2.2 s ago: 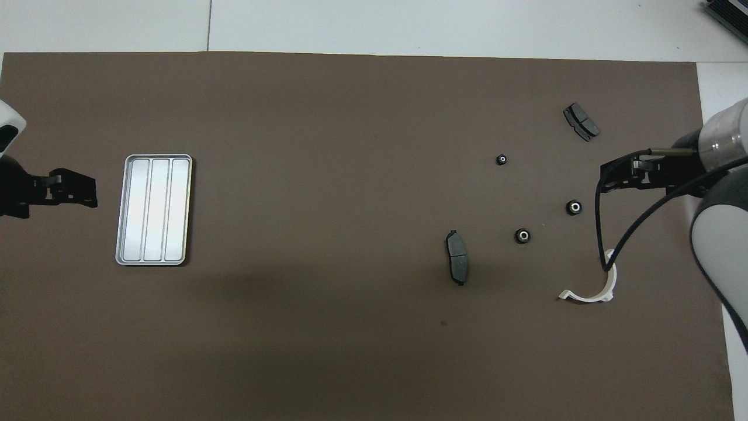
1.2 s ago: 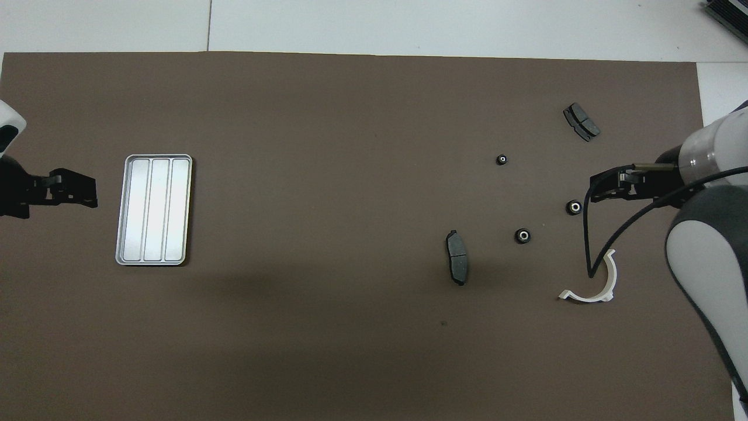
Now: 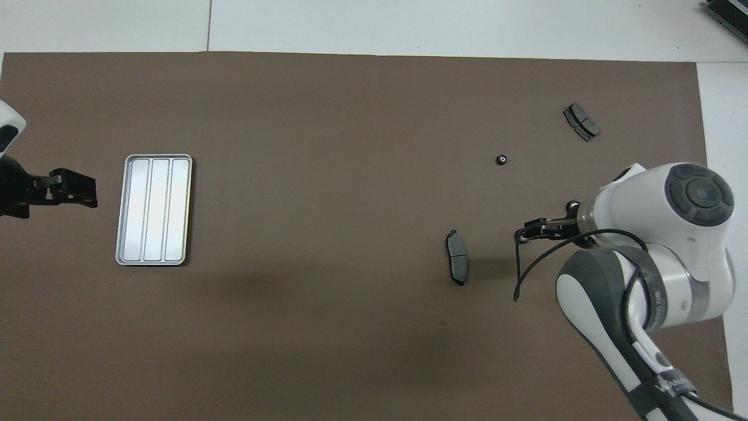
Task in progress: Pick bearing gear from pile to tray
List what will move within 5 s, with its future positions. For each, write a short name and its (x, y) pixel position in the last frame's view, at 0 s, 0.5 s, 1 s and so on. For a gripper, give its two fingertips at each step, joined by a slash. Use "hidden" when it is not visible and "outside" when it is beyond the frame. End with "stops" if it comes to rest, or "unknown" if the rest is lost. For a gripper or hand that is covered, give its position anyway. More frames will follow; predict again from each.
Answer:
black bearing gear: (522, 236) (522, 236) (522, 236) (522, 236) hidden hidden hidden hidden hidden (362, 240) (362, 240)
robot's left gripper: (88, 199)/(23, 209) (88, 199)/(23, 209) (88, 199)/(23, 209) (88, 199)/(23, 209) (88, 199)/(23, 209) (88, 199)/(23, 209) (89, 199)/(24, 209) (96, 199)/(30, 208) (148, 185)/(86, 193) (255, 193)/(198, 202) (340, 200)/(292, 207)
robot's right gripper: (562, 228)/(519, 227) (549, 231)/(512, 230) (541, 233)/(512, 233) (531, 234)/(517, 234) (524, 223)/(510, 222) (464, 225)/(449, 221) (401, 228)/(386, 223) (370, 237)/(356, 231) (384, 233)/(355, 221) (451, 204)/(410, 192) (531, 197)/(488, 194)

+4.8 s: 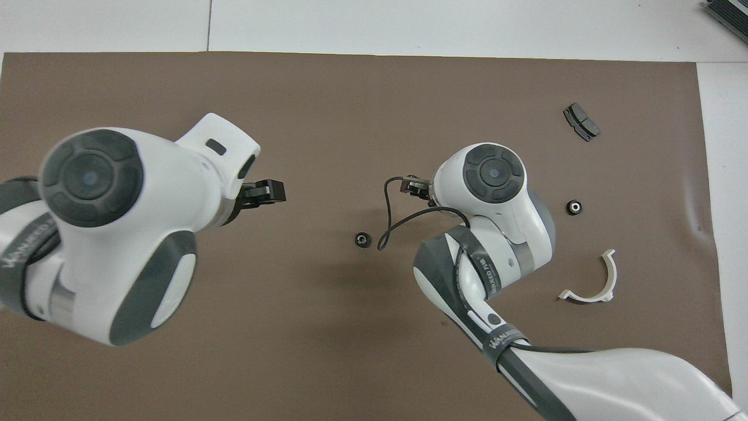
robot's left gripper: (327, 200)/(277, 208) (370, 203)/(327, 209) (377, 222)/(336, 225) (377, 234)/(343, 236) (378, 239)/(348, 240) (378, 241)/(350, 240) (375, 244)/(353, 243) (369, 244)/(356, 243) (369, 244)/(356, 243) (351, 213)/(337, 214) (246, 171)/(232, 172)
robot's right gripper: (506, 199)/(464, 193) (573, 195)/(531, 196) (590, 200)/(549, 201) (595, 202)/(558, 203) (578, 207)/(564, 208) (555, 199)/(540, 199) (509, 198)/(493, 197) (500, 197)/(485, 196) (489, 198)/(474, 196) (467, 202)/(452, 199) (420, 218)/(405, 214)

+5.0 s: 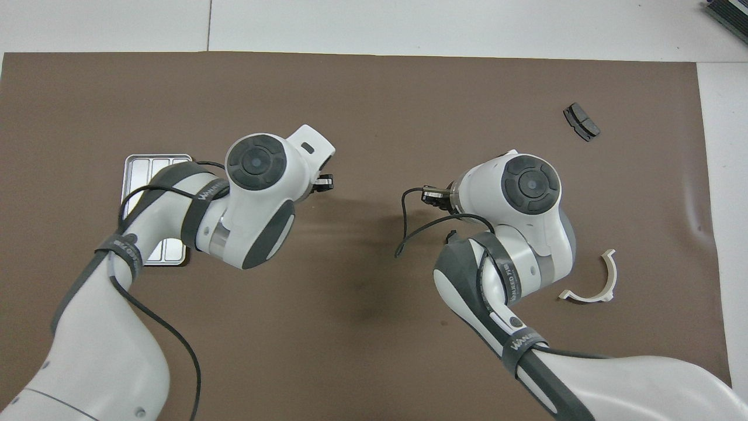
robot's left gripper: (250, 171)/(236, 172) (151, 181)/(137, 180) (157, 188)/(130, 186) (204, 171)/(170, 171) (325, 191)/(291, 194) (361, 207)/(332, 206) (370, 223)/(344, 221) (375, 237)/(350, 234) (369, 239)/(352, 237) (367, 239)/(352, 237) (313, 190)/(297, 190)
robot's right gripper: (422, 217)/(407, 213) (378, 235)/(364, 230) (378, 239)/(347, 227) (441, 197)/(401, 186) (517, 164)/(476, 158) (518, 161)/(484, 156) (515, 159)/(490, 154) (510, 160)/(492, 157) (505, 159)/(496, 157) (511, 153)/(501, 151) (480, 167)/(469, 166)

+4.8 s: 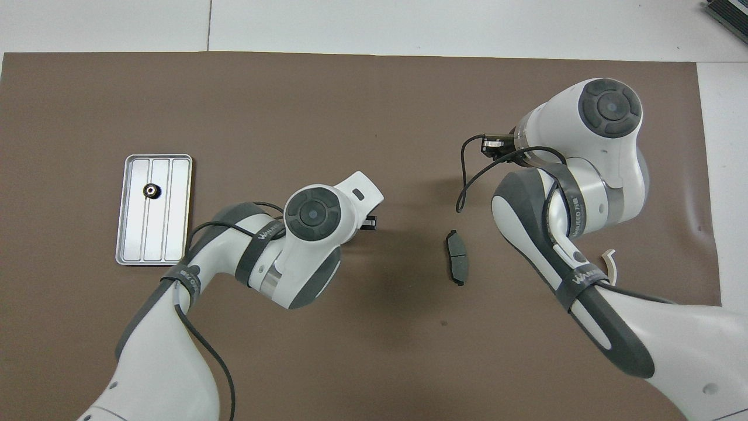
robot's left gripper: (347, 214)/(332, 214) (223, 174)/(207, 173) (157, 211)/(142, 207) (172, 222)/(140, 212) (262, 195)/(220, 192) (348, 203)/(313, 204) (367, 226)/(338, 224) (365, 241)/(342, 239) (360, 243)/(348, 242) (359, 243)/(350, 242) (324, 205)/(315, 205)
robot's right gripper: (503, 159)/(492, 158) (424, 195)/(413, 194) (364, 234)/(354, 232) (364, 239)/(348, 236) (394, 223)/(353, 213) (471, 194)/(427, 184) (542, 179)/(495, 174) (623, 169)/(567, 166) (656, 186)/(596, 192) (653, 197)/(594, 204) (651, 196)/(591, 203)

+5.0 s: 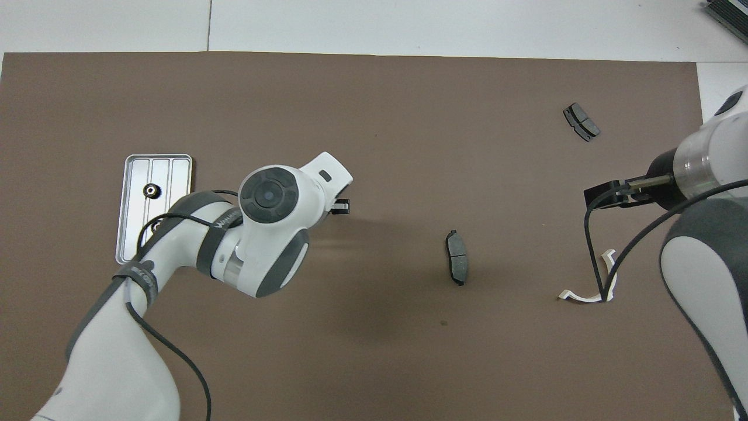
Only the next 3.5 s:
robot's left gripper: (328, 207)/(318, 207) (209, 176)/(200, 176) (160, 187)/(150, 185) (173, 174)/(132, 169) (140, 174)/(88, 169) (104, 207)/(44, 203) (93, 197)/(31, 193) (114, 171)/(55, 166)

